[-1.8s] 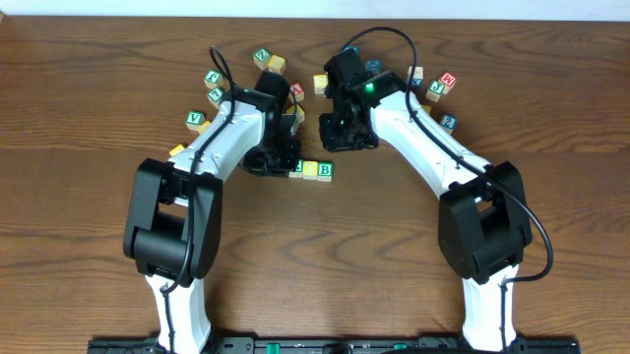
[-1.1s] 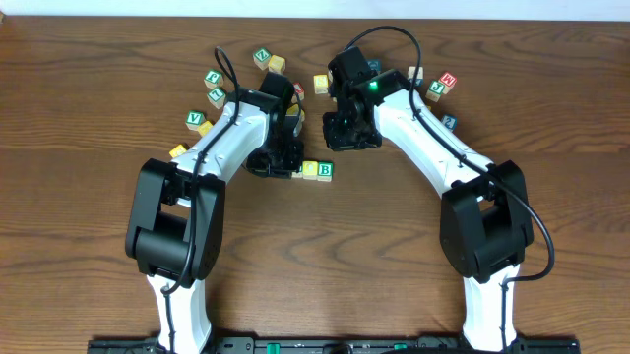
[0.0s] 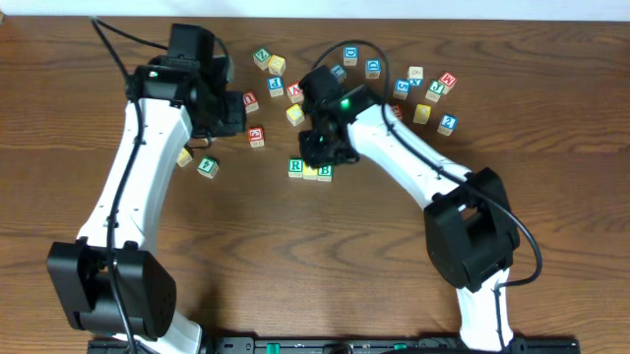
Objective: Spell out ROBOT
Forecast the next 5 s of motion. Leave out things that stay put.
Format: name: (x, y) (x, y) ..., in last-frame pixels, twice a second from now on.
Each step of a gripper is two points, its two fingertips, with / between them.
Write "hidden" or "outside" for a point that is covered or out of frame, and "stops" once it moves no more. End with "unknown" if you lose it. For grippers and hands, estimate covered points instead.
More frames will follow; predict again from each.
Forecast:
robot's right gripper: (309, 163)/(318, 161) (318, 180)/(318, 180) (323, 184)/(324, 183) (324, 180)/(325, 180) (316, 184)/(318, 184) (311, 182)/(312, 182) (309, 180)/(311, 180) (309, 180)/(310, 180) (309, 180)/(310, 179) (309, 179)/(309, 179) (334, 158)/(334, 158)

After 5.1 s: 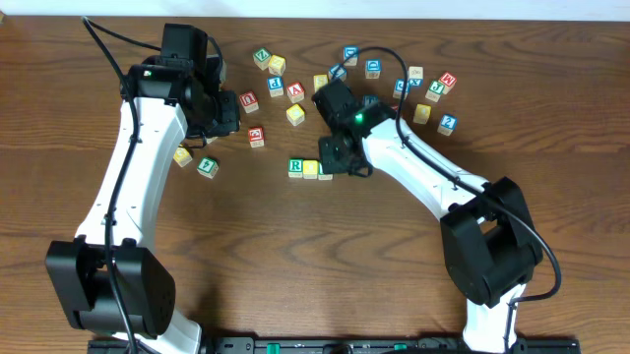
yellow O block: (421, 114) (421, 114) (421, 114) (421, 114) hidden (421, 114) (421, 114) (421, 114) (421, 115) (420, 119) (403, 136)
robot's left gripper: (223, 123)/(226, 123) (223, 123)/(226, 123) (223, 123)/(226, 123) (223, 123)/(226, 123) (223, 119)/(226, 119) (197, 104)/(212, 103) (190, 105)/(218, 102) stops
robot's right gripper: (339, 163)/(339, 163) (341, 169)/(342, 169) (336, 172)/(337, 172) (334, 172)/(334, 172) (351, 134)/(358, 134) (381, 102)/(398, 103) (415, 98)/(435, 103) (409, 100)/(431, 106) (415, 109)/(433, 114) (420, 111)/(428, 113) (407, 127)/(415, 129)

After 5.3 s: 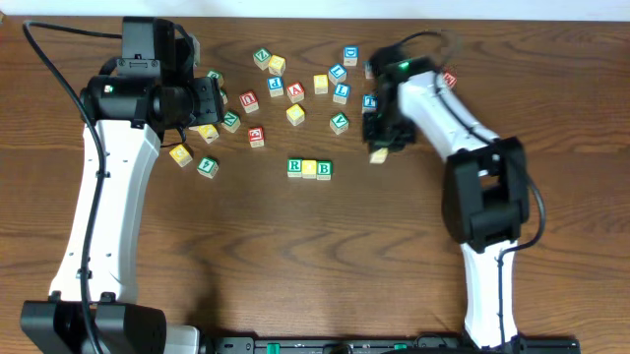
yellow O block: (379, 154) (357, 165) (349, 167) (342, 170) (344, 173) (344, 173) (344, 173) (342, 174) stops
robot's right gripper: (372, 152)/(380, 152) (351, 164)/(360, 164) (336, 168)/(345, 167) (337, 171)/(347, 170) (336, 167)/(348, 165) (356, 156)/(361, 155) (361, 169)/(366, 168) (358, 171)/(363, 171) (353, 174)/(358, 173) (351, 174)/(356, 174) (349, 177)/(353, 176)

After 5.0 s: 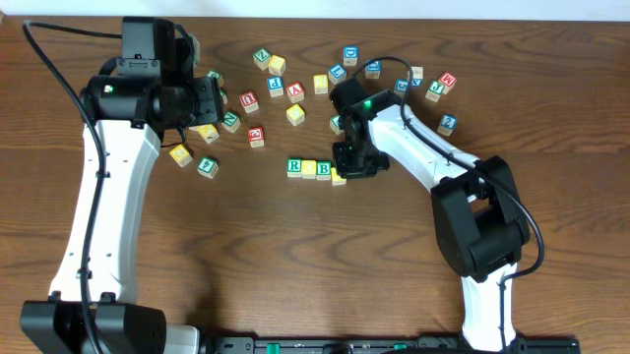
robot's right gripper: (349, 177)/(353, 176) (349, 184)/(355, 184) (344, 194)/(344, 194) (336, 188)/(336, 188) (336, 184)/(336, 184) (335, 183)/(335, 183) (339, 153)/(344, 152) (362, 130)/(378, 130) (353, 123)/(383, 123) (359, 101)/(388, 102) (359, 53)/(383, 55)

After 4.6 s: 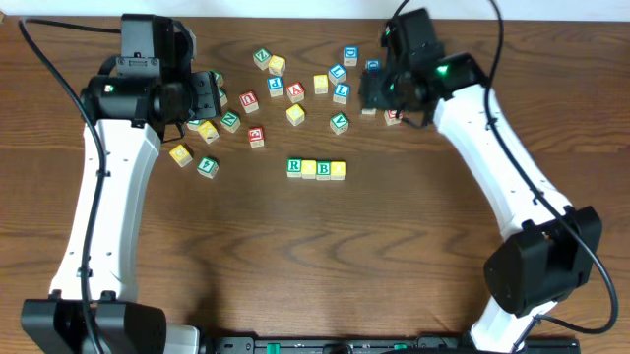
blue T block: (369, 104) (369, 104) (369, 104) (369, 104) (369, 104) (369, 104) hidden hidden (370, 113) (371, 149) (364, 162)
robot's right gripper: (362, 87)/(391, 89) (357, 62)/(379, 64) (358, 77)/(378, 80) (363, 82)/(382, 85) (364, 86)/(382, 88) (363, 92)/(379, 94) (364, 97)/(378, 99) (363, 102)/(374, 103) (367, 111)/(377, 112) (366, 148)/(374, 149) (355, 171)/(365, 171)

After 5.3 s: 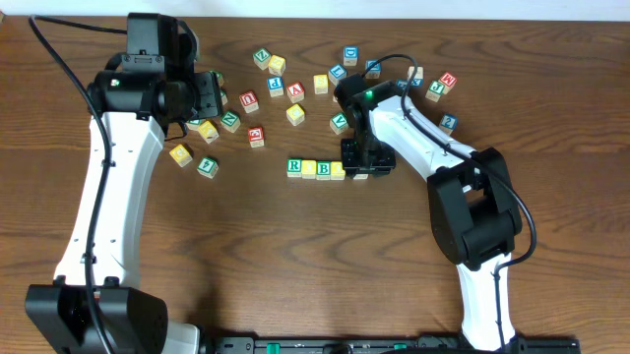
robot's left gripper: (187, 99)/(216, 96) (187, 99)/(216, 96) (187, 99)/(216, 96) (187, 99)/(216, 96) (187, 99)/(216, 96) (187, 99)/(216, 96) (189, 105)/(216, 101) (218, 127)/(227, 126) (246, 146)/(247, 146) (264, 162)/(266, 162) (269, 167)/(271, 167)
robot's right gripper: (353, 175)/(371, 175) (355, 157)/(372, 157) (376, 159)/(384, 159) (374, 171)/(381, 171) (363, 170)/(371, 170) (362, 168)/(370, 168) (363, 171)/(372, 171) (372, 163)/(384, 164) (372, 162)/(388, 163) stops

